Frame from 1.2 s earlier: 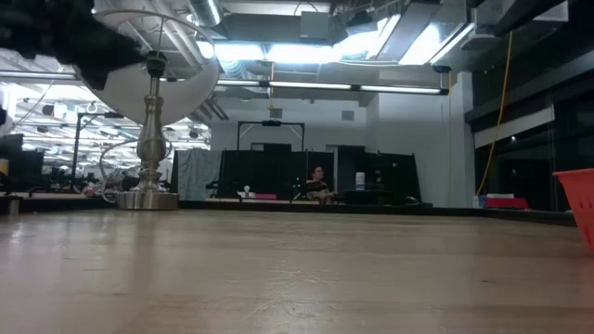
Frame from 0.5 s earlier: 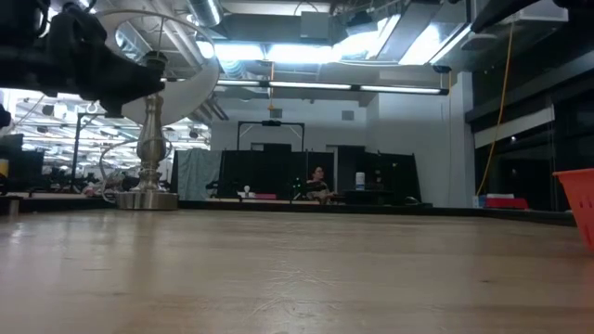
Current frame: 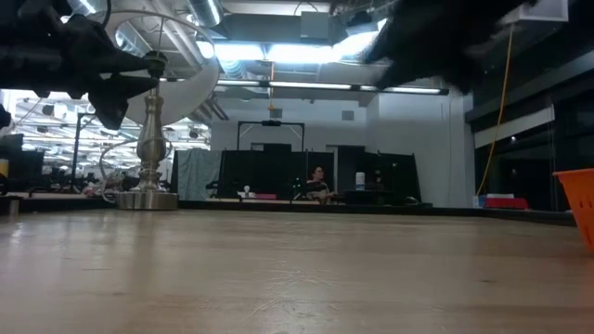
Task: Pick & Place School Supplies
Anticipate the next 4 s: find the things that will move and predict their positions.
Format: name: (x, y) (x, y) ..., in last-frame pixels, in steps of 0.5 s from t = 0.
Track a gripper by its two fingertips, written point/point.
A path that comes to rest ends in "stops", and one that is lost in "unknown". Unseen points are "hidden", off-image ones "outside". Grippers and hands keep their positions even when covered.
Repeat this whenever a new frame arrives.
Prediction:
robot's right gripper: (363, 49)/(375, 75) (363, 11)/(360, 32) (439, 72)/(434, 84) (457, 65)/(451, 75) (492, 51)/(473, 65) stops

